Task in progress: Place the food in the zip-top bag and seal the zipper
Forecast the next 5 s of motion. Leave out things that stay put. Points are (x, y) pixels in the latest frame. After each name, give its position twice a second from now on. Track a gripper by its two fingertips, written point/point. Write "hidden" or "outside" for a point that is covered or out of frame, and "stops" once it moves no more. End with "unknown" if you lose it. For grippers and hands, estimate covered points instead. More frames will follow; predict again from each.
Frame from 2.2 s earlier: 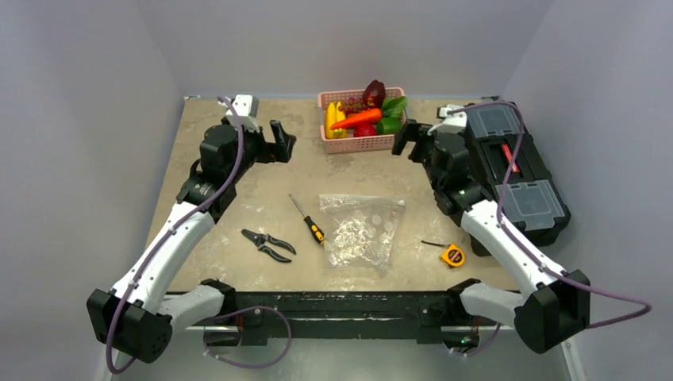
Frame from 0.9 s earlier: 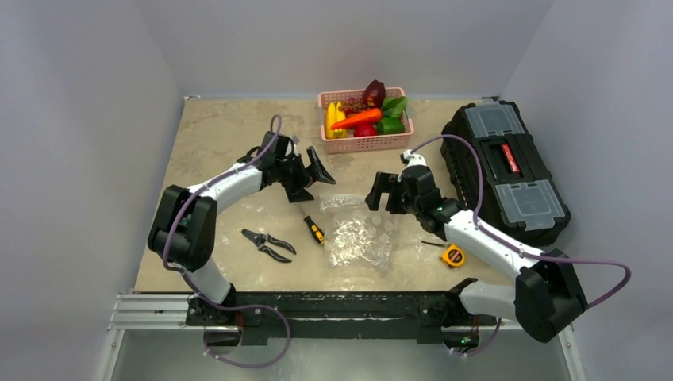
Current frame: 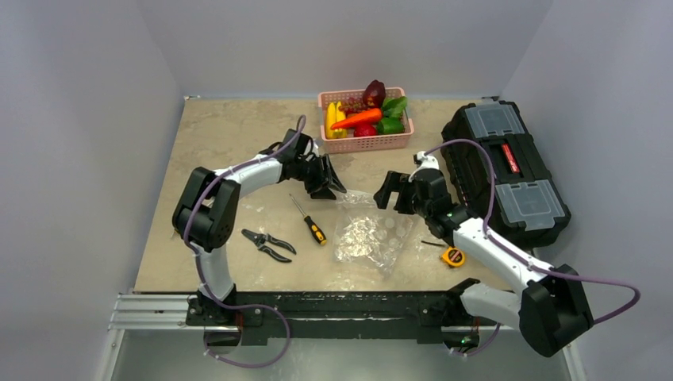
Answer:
clear zip-top bag: (372, 232) (375, 232) (375, 224) (374, 216) (373, 210) (370, 210) (366, 208) stops
robot's left gripper: (336, 197)/(345, 192) (335, 202)/(347, 195) (347, 198)/(349, 197) (347, 186)/(347, 186) (349, 169)/(349, 169) (350, 179)/(350, 179) (344, 178)/(344, 178) (342, 177)/(342, 177) (344, 180)/(344, 180) (349, 186)/(349, 186) (341, 178)/(357, 194)
robot's right gripper: (375, 196)/(400, 199) (376, 195)/(402, 198) (378, 194)/(403, 197) (388, 192)/(413, 197) (388, 186)/(409, 189) (395, 171)/(417, 176) (391, 161)/(416, 174) (374, 163)/(393, 174) (361, 169)/(379, 180) (365, 180)/(369, 184) (369, 177)/(369, 177)

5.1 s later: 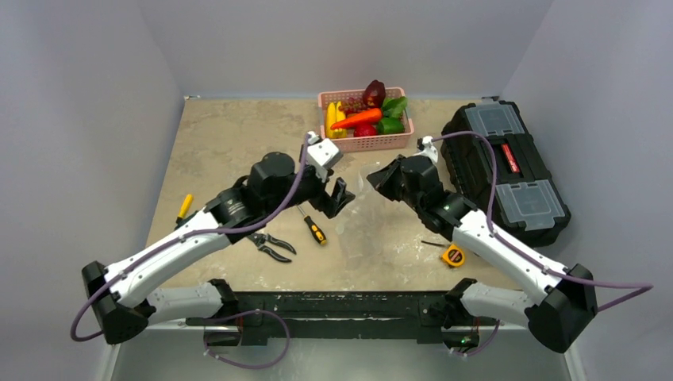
clear zip-top bag: (364, 211) (361, 193) (356, 191) (351, 194) (344, 193) (327, 184) (300, 175) (274, 176) (269, 180) (272, 177) (275, 175)
robot's left gripper: (334, 173)/(354, 194) (313, 153)/(338, 168) (332, 173)/(350, 180) (333, 174)/(339, 176) (328, 174)/(334, 175) (322, 175)/(322, 175) (297, 148)/(297, 148) (271, 146)/(271, 146) (281, 158)/(281, 158) stops
robot's right gripper: (369, 177)/(369, 177) (364, 171)/(364, 171) (359, 175)/(359, 175) (346, 180)/(346, 180) (340, 178)/(340, 178) (336, 178)/(336, 178) (326, 153)/(326, 153) (307, 158)/(317, 158) (335, 120)/(357, 122) (341, 122)/(367, 119) (348, 133)/(374, 128)

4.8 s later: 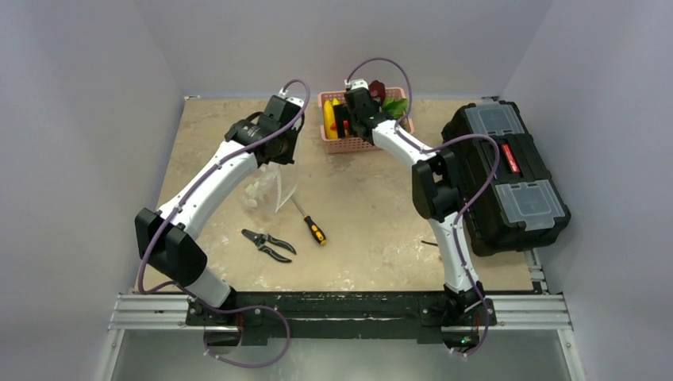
clear zip-top bag: (273, 176) (277, 174) (278, 175) (282, 177) (286, 178) (287, 178) stops
pink plastic basket: (365, 120) (363, 127) (370, 150) (374, 158) stops
orange carrot with green leaves: (369, 117) (367, 123) (374, 147) (377, 157) (377, 157) (378, 160) (380, 162) (388, 143) (387, 151) (384, 174) (384, 173)
bunch of red grapes: hidden (349, 114) (356, 138) (360, 147) (360, 147) (361, 150) (362, 152) (361, 152) (362, 156) stops
yellow bananas: (333, 119) (332, 129) (342, 155) (346, 164) stops
dark maroon fruit: (375, 94) (372, 98) (380, 121) (385, 130) (385, 131) (387, 134) (388, 136) (383, 139) (380, 146) stops
light green round fruit: (392, 108) (389, 112) (394, 127) hidden hidden hidden hidden hidden hidden hidden hidden
robot's left gripper: (284, 157)/(284, 157) (284, 156)/(284, 156) (287, 157)/(287, 157) (294, 161)/(294, 161) (298, 162)/(298, 162) stops
robot's right gripper: (345, 128)/(371, 123) (351, 143)/(376, 137) (367, 177)/(394, 171) (365, 155)/(393, 156) (369, 144)/(387, 162) (373, 152)/(383, 166) (376, 156)/(382, 165) (384, 137)/(393, 143) (376, 145)/(387, 151) (366, 151)/(389, 162) (375, 153)/(393, 160)

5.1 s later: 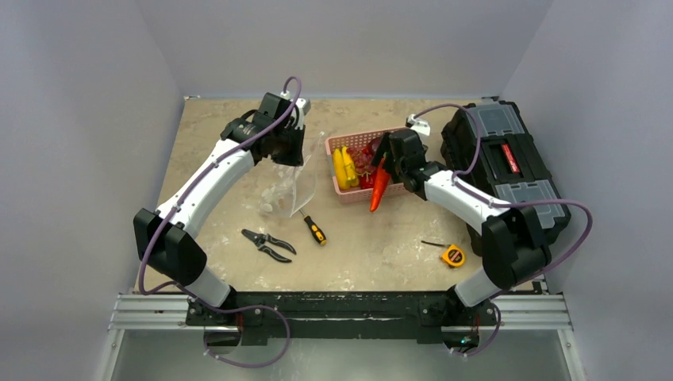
orange carrot with green leaves: (384, 173) (384, 173) (384, 172) (387, 164) (362, 160) (345, 160) (334, 158) (323, 157) (311, 157) (309, 161) (308, 170)
robot's right gripper: (376, 156)/(398, 164) (379, 164)/(397, 170) (379, 167)/(389, 171) (383, 159)/(393, 162) (352, 158)/(360, 157) (350, 161)/(355, 161) (328, 151)/(333, 151) (330, 134)/(337, 134) (307, 151)/(317, 150) (302, 166)/(312, 165) (303, 169)/(313, 167)

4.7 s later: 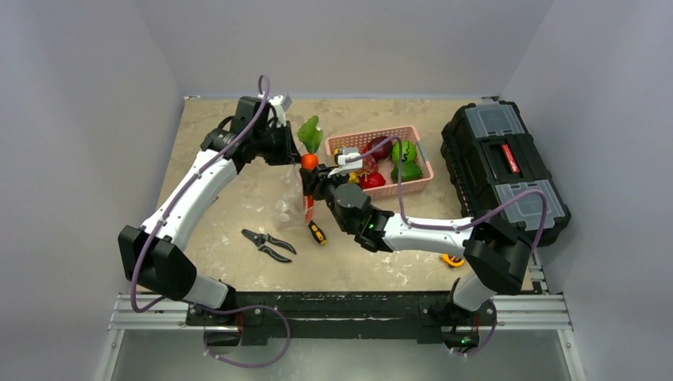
clear zip-top bag: (296, 183) (296, 182) (295, 177) (294, 178) (294, 177) (294, 172) (300, 164) (302, 167) stops
orange carrot with green leaves: (309, 165) (307, 174) (303, 173) (295, 177) (294, 177) (295, 170) (302, 159) (302, 165) (299, 170) stops
robot's left gripper: (302, 160)/(302, 160) (306, 158)/(306, 158) (300, 153)/(300, 153) (300, 156)/(300, 156) (300, 156)/(300, 156) (283, 150)/(283, 150) (267, 149)/(267, 149) (283, 154)/(283, 154) (285, 154)/(285, 154) (288, 159)/(288, 159) (292, 159)/(292, 159)
robot's right gripper: (302, 169)/(313, 168) (297, 168)/(307, 166) (290, 170)/(310, 166) (299, 159)/(322, 153) (317, 177)/(329, 175) (292, 154)/(292, 154) (293, 147)/(293, 147) (291, 147)/(292, 147) (306, 145)/(333, 139) (354, 155)/(375, 155) (353, 167)/(376, 169)

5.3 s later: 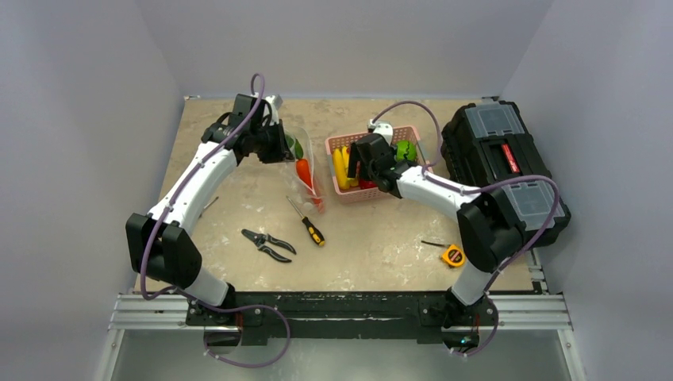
bunch of red grapes: (364, 161) (364, 162) (346, 156) (325, 149) (304, 141) (310, 148) (305, 152) (313, 200) stops
robot's right gripper: (354, 167)/(377, 168) (357, 167)/(365, 167) (366, 145)/(367, 145) (352, 133)/(352, 133) (306, 148)/(307, 148) (316, 156)/(317, 156) (309, 152)/(311, 151) (298, 160)/(317, 151) (311, 159)/(334, 149) (361, 144)/(384, 143) (350, 183)/(364, 181)

